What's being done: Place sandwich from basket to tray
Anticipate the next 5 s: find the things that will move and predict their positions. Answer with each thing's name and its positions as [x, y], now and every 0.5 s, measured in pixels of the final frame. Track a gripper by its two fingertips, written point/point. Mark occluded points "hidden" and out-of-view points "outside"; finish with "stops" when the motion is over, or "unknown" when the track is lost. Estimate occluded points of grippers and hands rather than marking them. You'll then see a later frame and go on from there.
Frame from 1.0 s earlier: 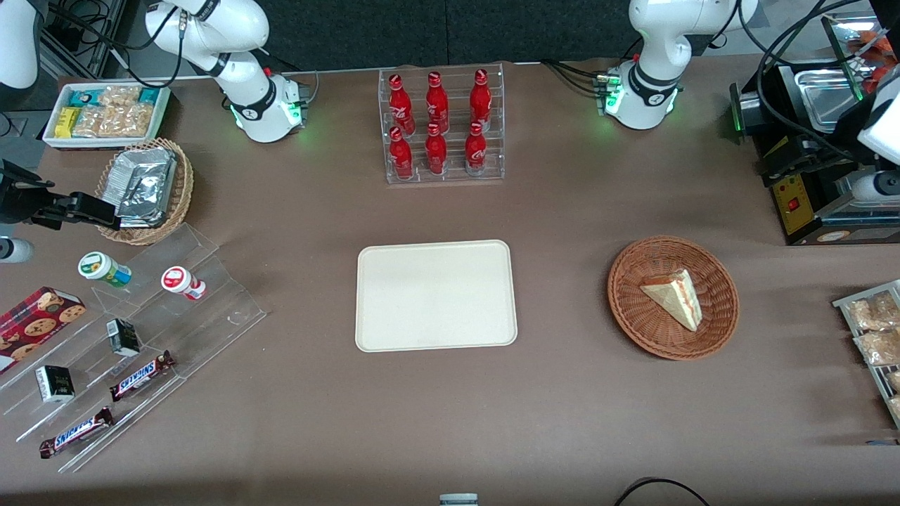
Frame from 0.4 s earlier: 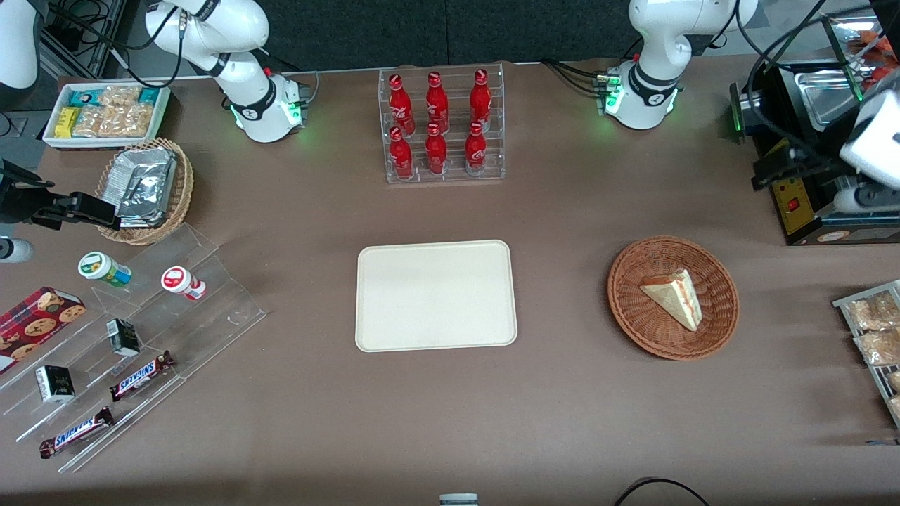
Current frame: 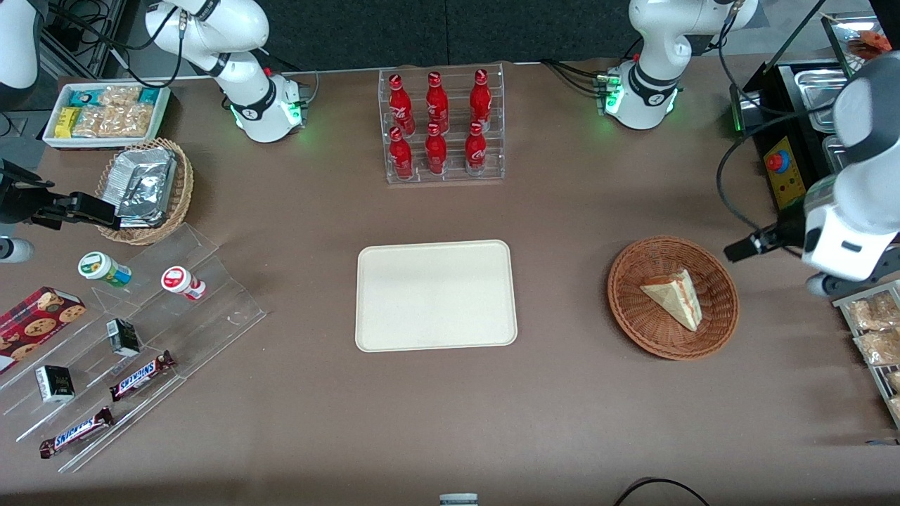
triangular sandwich: [676, 298] [676, 298] [676, 298] [676, 298] [676, 298] [677, 299] [677, 300] [660, 298] [604, 290] [537, 287] [475, 293]
gripper: [729, 256]/[774, 235] [710, 289]/[739, 259] [687, 297]/[707, 267] [680, 305]/[696, 276] [661, 301]/[679, 272] [663, 301]/[681, 274] [667, 296]/[675, 283] [679, 285]/[685, 278] [633, 260]/[642, 254] [519, 257]/[530, 253] [465, 270]/[475, 268]

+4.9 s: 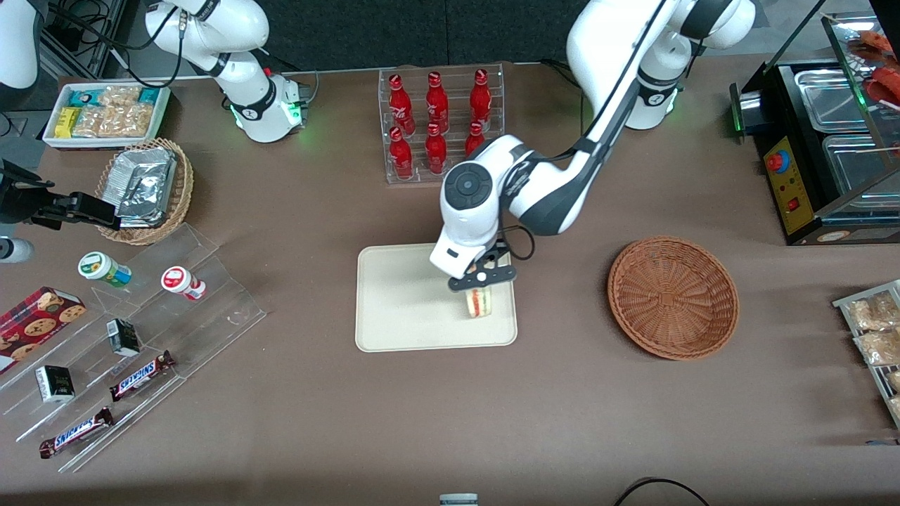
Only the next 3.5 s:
gripper: [470, 268]/[480, 266] [456, 278]/[466, 276] [450, 282]/[472, 279] [443, 284]/[483, 275] [517, 281]/[560, 260] [614, 267]/[661, 242] [727, 231]/[782, 212] [775, 201]/[832, 194]

